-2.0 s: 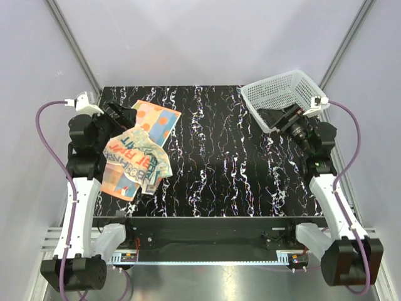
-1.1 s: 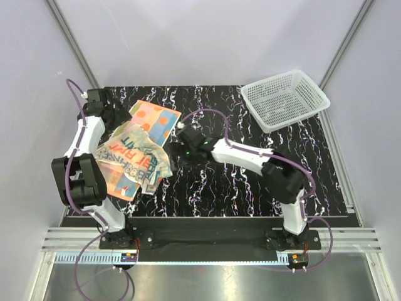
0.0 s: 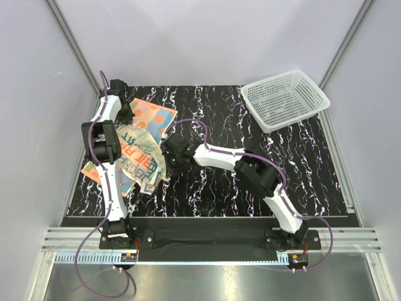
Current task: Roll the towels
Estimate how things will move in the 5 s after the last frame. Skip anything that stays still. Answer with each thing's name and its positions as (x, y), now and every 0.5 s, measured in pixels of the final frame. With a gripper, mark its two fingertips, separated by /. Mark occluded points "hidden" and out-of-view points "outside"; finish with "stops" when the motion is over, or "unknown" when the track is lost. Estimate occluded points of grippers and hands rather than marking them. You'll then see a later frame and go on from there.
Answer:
cream RABBIT print towel: (137, 157) (143, 167) (154, 161) (156, 161) (155, 161) (157, 160) (174, 163) (175, 164) (177, 164) (199, 154) (201, 156)
orange and blue dotted checkered towel: (130, 147) (125, 154) (125, 152) (124, 151) (124, 151) (128, 152) (146, 156) (149, 157) (148, 157) (129, 129) (129, 127)
robot's left gripper: (129, 125)/(129, 125) (117, 132)/(117, 132) (103, 129)/(110, 125) (98, 135)/(115, 126) (98, 129)/(113, 120) (101, 132)/(117, 122) (103, 128)/(117, 119) (127, 126)/(141, 122) (123, 121)/(123, 121) (88, 73)/(90, 72) (77, 66)/(95, 53)
robot's right gripper: (168, 177)/(168, 177) (196, 177)/(196, 177) (234, 173)/(234, 173) (226, 182)/(240, 181) (193, 174)/(207, 177) (194, 173)/(194, 173) (226, 174)/(226, 174) (226, 174)/(226, 174) (230, 176)/(230, 176) (240, 180)/(240, 180) (242, 185)/(242, 185)

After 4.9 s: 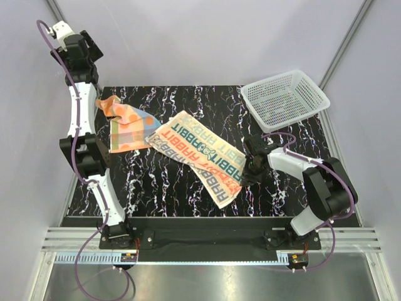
cream RABBIT print towel: (201, 156) (204, 158) (206, 161) (208, 162) (210, 163) (211, 164) (211, 165) (215, 170) (217, 172) (221, 171) (217, 169)
orange and blue dotted checkered towel: (129, 127) (130, 127) (132, 128) (128, 123) (126, 121) stops
robot's left gripper: (71, 62)/(90, 49) (124, 126)/(134, 118) (135, 127)/(146, 119) (123, 113)/(135, 103) (110, 102)/(122, 88) (108, 103)/(121, 88) (112, 119)/(127, 105) (149, 133)/(167, 125) (153, 145)/(171, 139) (161, 161)/(174, 158) (161, 179)/(161, 179)
robot's right gripper: (242, 185)/(242, 185) (246, 185)/(246, 185) (248, 189)/(248, 190) (247, 183)/(260, 187) (225, 189)/(240, 189) (220, 210)/(235, 211) (236, 210)/(236, 210) (247, 211)/(265, 216) (254, 179)/(271, 191) (259, 179)/(275, 188) (257, 162)/(272, 168)

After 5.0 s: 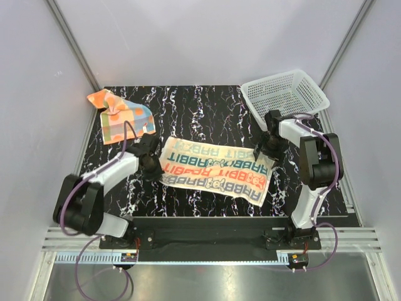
cream RABBIT print towel: (217, 169) (213, 172) (212, 172) (212, 172) (208, 172) (205, 173) stops
robot's left gripper: (160, 179)/(161, 179) (151, 198)/(164, 191) (148, 176)/(165, 165) (163, 163)/(178, 154) (149, 167)/(163, 155) (144, 168)/(160, 157) (134, 186)/(151, 172) (142, 202)/(156, 189) (149, 196)/(151, 194) stops
robot's right gripper: (257, 161)/(272, 168) (256, 152)/(274, 159) (252, 174)/(270, 185) (237, 170)/(251, 180) (243, 176)/(260, 186) (243, 172)/(261, 181) (256, 187)/(274, 199) (254, 191)/(271, 203) (259, 195)/(264, 199) (257, 196)/(267, 202) (259, 199)/(265, 202)

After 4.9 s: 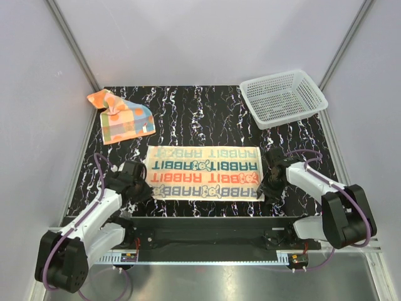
cream RABBIT print towel: (204, 173) (204, 172) (203, 167) (203, 162) (203, 160) (203, 158) (203, 156) stops
robot's left gripper: (151, 195)/(152, 193) (153, 195)/(154, 194) (153, 190)/(154, 189) (149, 166)/(150, 165) (151, 156)/(152, 156) (150, 151)/(150, 150) (149, 154)/(153, 151) (135, 147)/(152, 135) (134, 170)/(150, 160) (139, 167)/(152, 156) (146, 160)/(147, 159)
robot's right gripper: (258, 198)/(266, 202) (261, 200)/(261, 200) (260, 188)/(260, 188) (257, 164)/(258, 164) (256, 153)/(256, 153) (258, 152)/(258, 152) (256, 151)/(259, 152) (255, 141)/(269, 146) (261, 157)/(276, 164) (259, 158)/(273, 165) (260, 165)/(274, 171)

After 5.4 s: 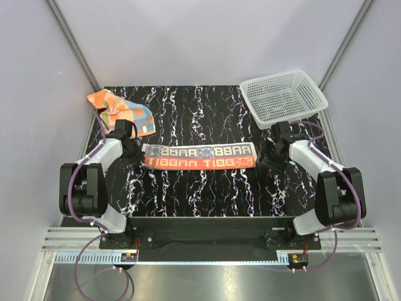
cream RABBIT print towel: (199, 157) (199, 157) (199, 157) (204, 158) (208, 158) (201, 158) (193, 158) (185, 158) (180, 160) (176, 160) (173, 160)
robot's left gripper: (141, 163)/(143, 162) (133, 174)/(147, 165) (131, 175)/(146, 167) (133, 174)/(148, 167) (135, 174)/(150, 166) (137, 173)/(152, 166) (137, 172)/(152, 165) (133, 172)/(150, 164) (133, 172)/(149, 164) (131, 174)/(147, 167) (120, 172)/(137, 162)
robot's right gripper: (256, 167)/(269, 173) (246, 166)/(255, 176) (253, 162)/(257, 167) (259, 167)/(259, 167) (265, 152)/(265, 152) (235, 146)/(235, 146) (200, 138)/(200, 138) (174, 151)/(174, 151) (163, 151)/(163, 151) (151, 160)/(151, 160) (147, 182)/(161, 175)

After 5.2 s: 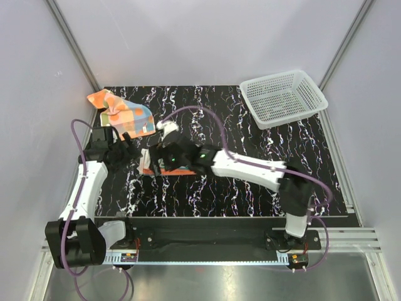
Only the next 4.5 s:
cream RABBIT print towel: (171, 160) (170, 160) (170, 160) (170, 160) (169, 160) (166, 160) (163, 161) (165, 162) (166, 163) (167, 164)
robot's left gripper: (126, 165)/(142, 155) (147, 147)/(161, 140) (152, 151)/(165, 145) (159, 150)/(162, 149) (157, 146)/(157, 146) (142, 151)/(142, 151) (128, 161)/(145, 154) (126, 162)/(144, 154) (123, 156)/(141, 147) (146, 154)/(166, 151)
robot's right gripper: (152, 167)/(169, 159) (186, 160)/(200, 160) (189, 171)/(202, 171) (190, 172)/(200, 172) (190, 171)/(199, 172) (189, 172)/(198, 172) (189, 174)/(199, 174) (200, 164)/(212, 167) (189, 159)/(197, 163) (199, 170)/(199, 170)

